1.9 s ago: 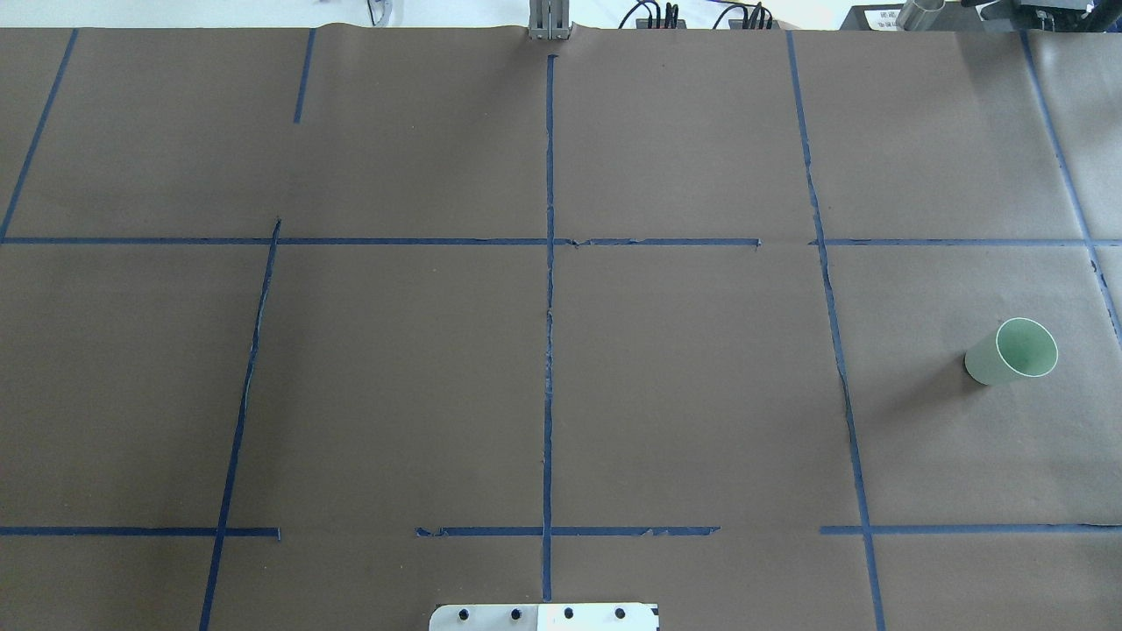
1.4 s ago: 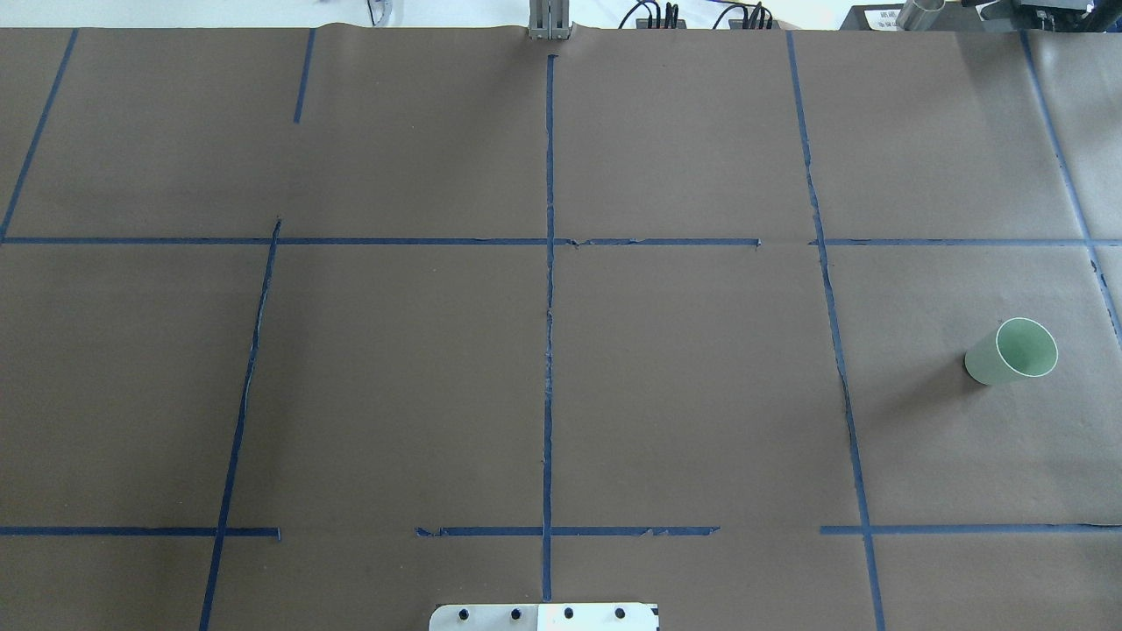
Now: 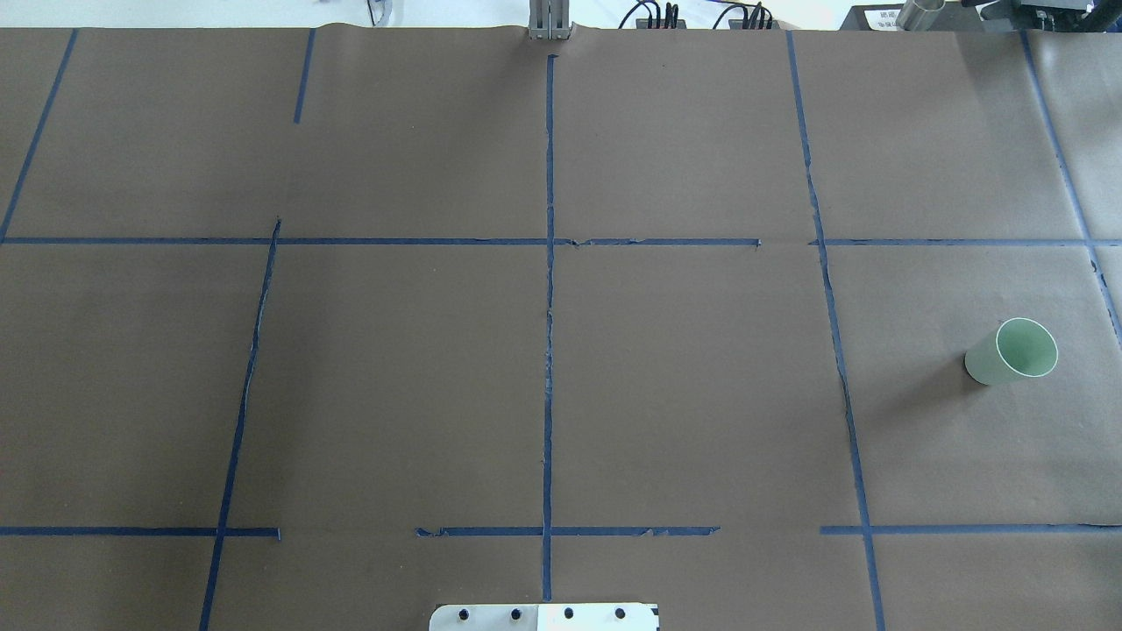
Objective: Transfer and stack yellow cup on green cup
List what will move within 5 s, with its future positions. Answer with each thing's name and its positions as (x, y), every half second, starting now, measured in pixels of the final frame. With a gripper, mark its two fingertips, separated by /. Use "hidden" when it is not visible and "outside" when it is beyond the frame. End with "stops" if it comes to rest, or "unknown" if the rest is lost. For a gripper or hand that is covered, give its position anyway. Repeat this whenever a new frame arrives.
robot's left gripper: outside outside outside/(4, 379) outside outside outside outside outside outside outside outside

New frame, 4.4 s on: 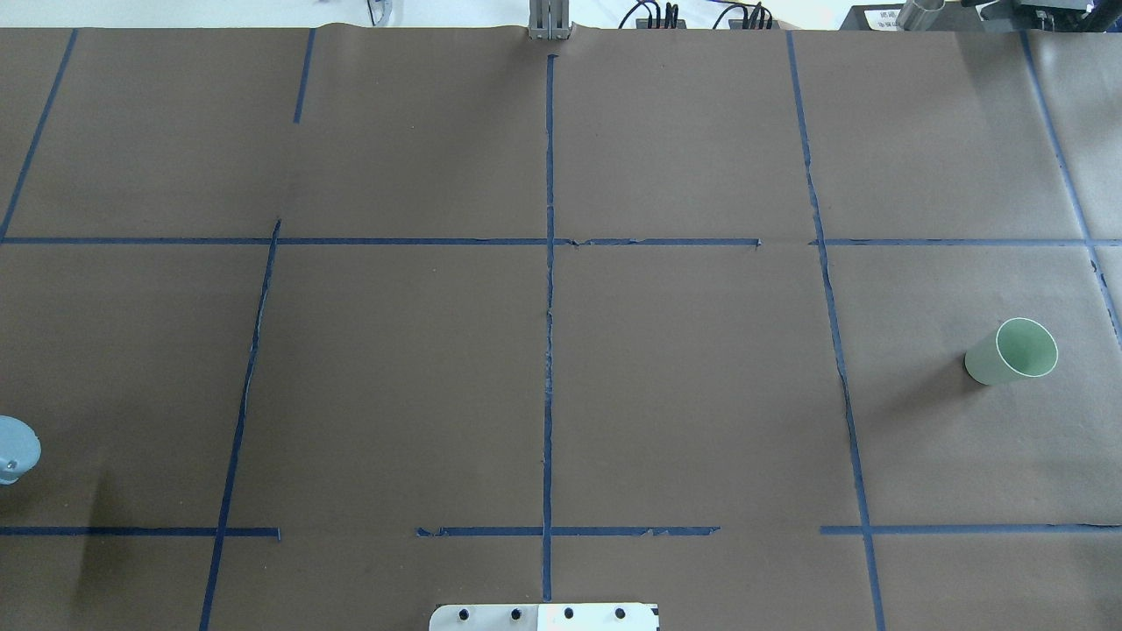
yellow cup: hidden hidden hidden hidden (42, 170) (182, 144) (312, 162) (381, 217) (455, 255) (488, 259) (500, 279)
robot's left gripper: outside outside outside outside (58, 188)/(103, 158) (185, 147)/(238, 135) (317, 187)/(366, 191) (414, 257)/(459, 271) (460, 261)/(503, 281) (487, 253)/(528, 283) (499, 269)/(539, 304)
robot's right gripper: outside outside outside outside outside outside outside (1004, 241)/(1063, 227) (785, 241)/(855, 239) (635, 290)/(709, 302) (555, 292)/(632, 318)

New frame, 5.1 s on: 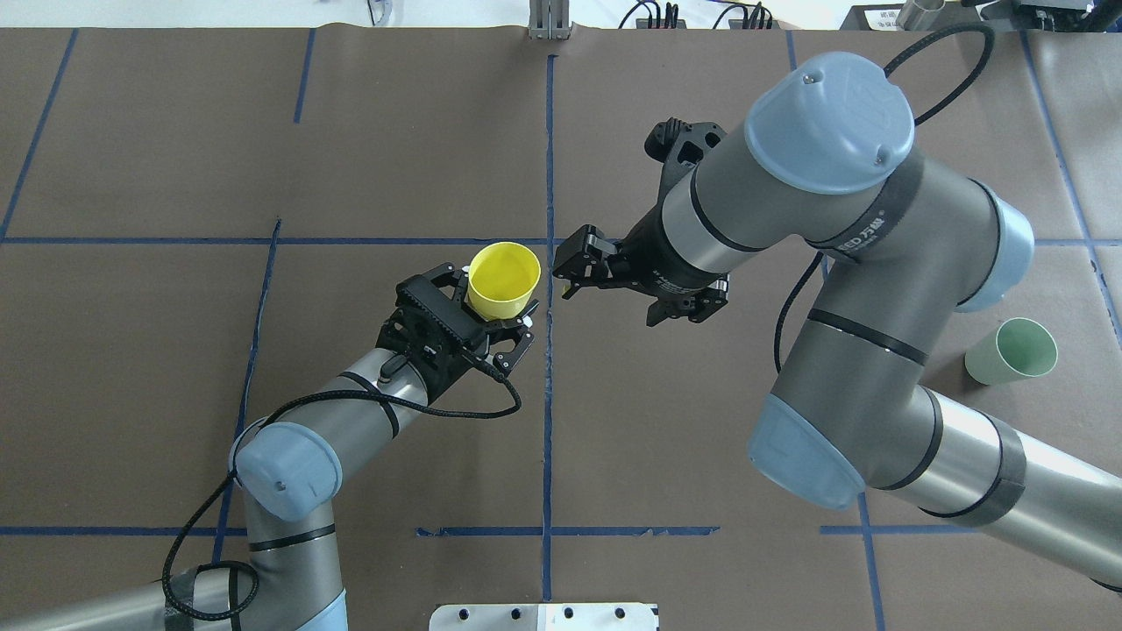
yellow cup: (501, 282) (508, 298) (512, 305) (514, 306) (514, 303) (513, 302) (512, 303) (539, 266) (604, 220) (694, 171) (793, 185)
robot's left gripper: (500, 270)/(539, 306) (505, 286)/(545, 322) (510, 289)/(550, 325) (513, 285)/(554, 320) (514, 283)/(556, 318) (511, 282)/(554, 319) (500, 277)/(559, 327) (502, 276)/(561, 327) (502, 277)/(561, 327) (526, 302)/(584, 353) (510, 306)/(570, 346)
robot's right gripper: (549, 290)/(627, 317) (521, 278)/(597, 309) (514, 289)/(590, 320) (510, 305)/(581, 334) (514, 312)/(571, 334) (535, 323)/(544, 327) (535, 323)/(542, 326) (556, 295)/(561, 297) (617, 232)/(620, 233) (731, 188)/(734, 190) (825, 200)/(828, 203)

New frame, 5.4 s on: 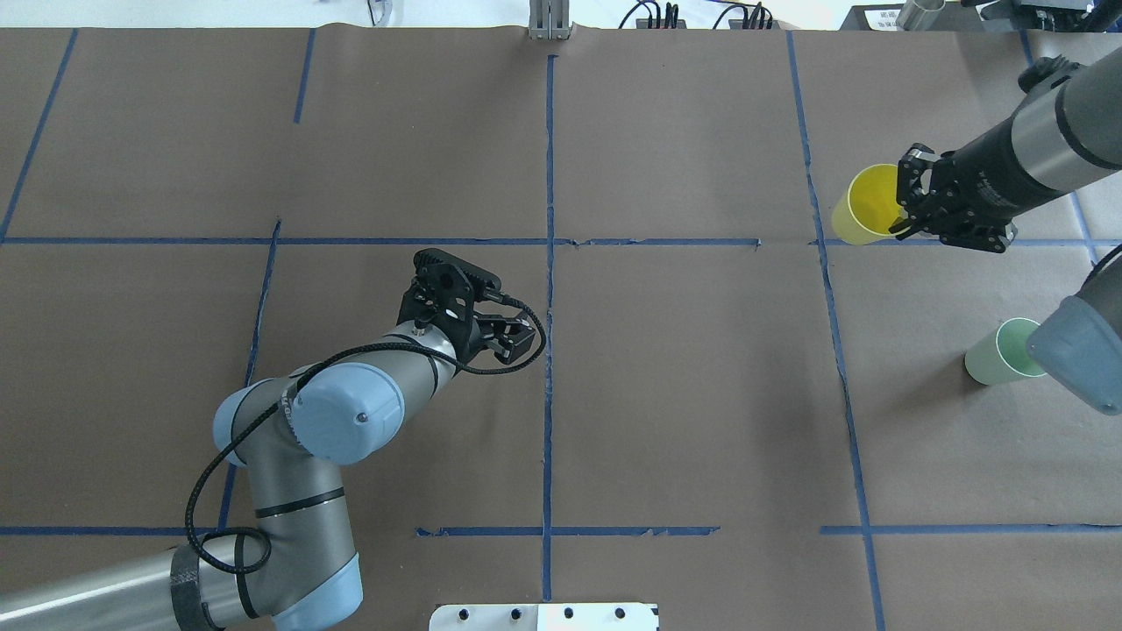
yellow cup: (873, 203) (952, 258) (1015, 305) (1040, 325) (1050, 327) (1049, 331) (1031, 342) stops
robot's left gripper: (470, 287)/(529, 315) (380, 240)/(442, 253) (325, 233)/(390, 241) (317, 232)/(382, 237) (317, 231)/(383, 236) (318, 230)/(383, 236) (319, 230)/(385, 236) (315, 231)/(381, 236) (237, 200)/(303, 214) (31, 161)/(95, 185) outside
robot's right gripper: (898, 232)/(900, 235) (992, 283)/(995, 285) (1046, 328)/(1049, 329) (1071, 345)/(1073, 347) (1080, 347)/(1083, 349) (1083, 349)/(1086, 351) (1082, 349)/(1090, 354) (1064, 321)/outside (1104, 279)/outside outside outside

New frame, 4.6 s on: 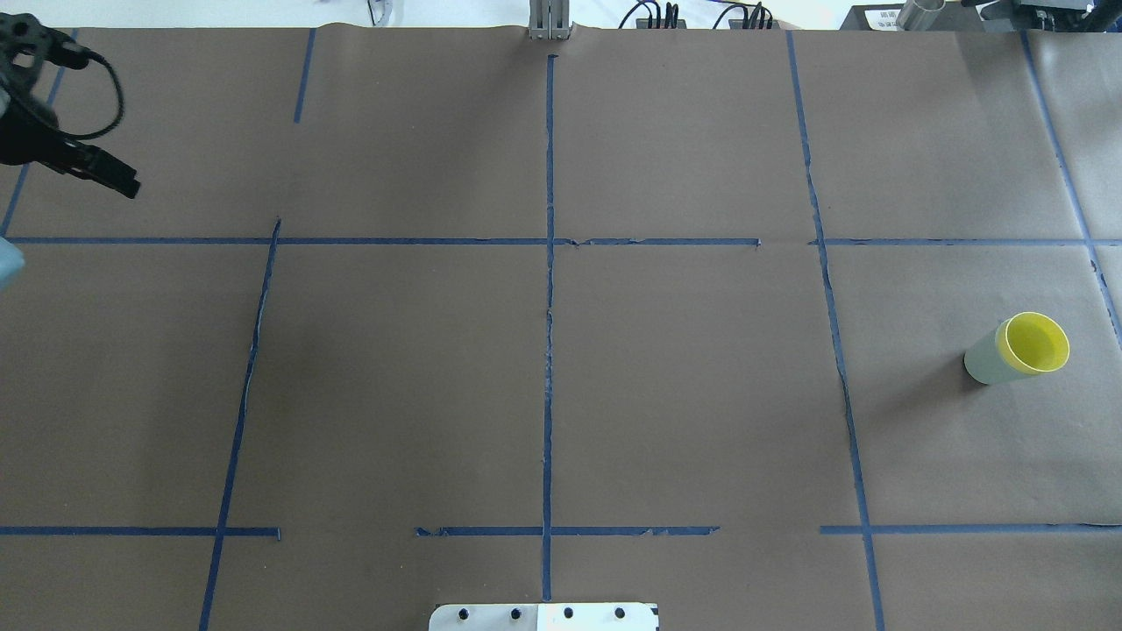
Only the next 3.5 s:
robot's left gripper: (4, 158)/(67, 182) outside outside outside outside stops

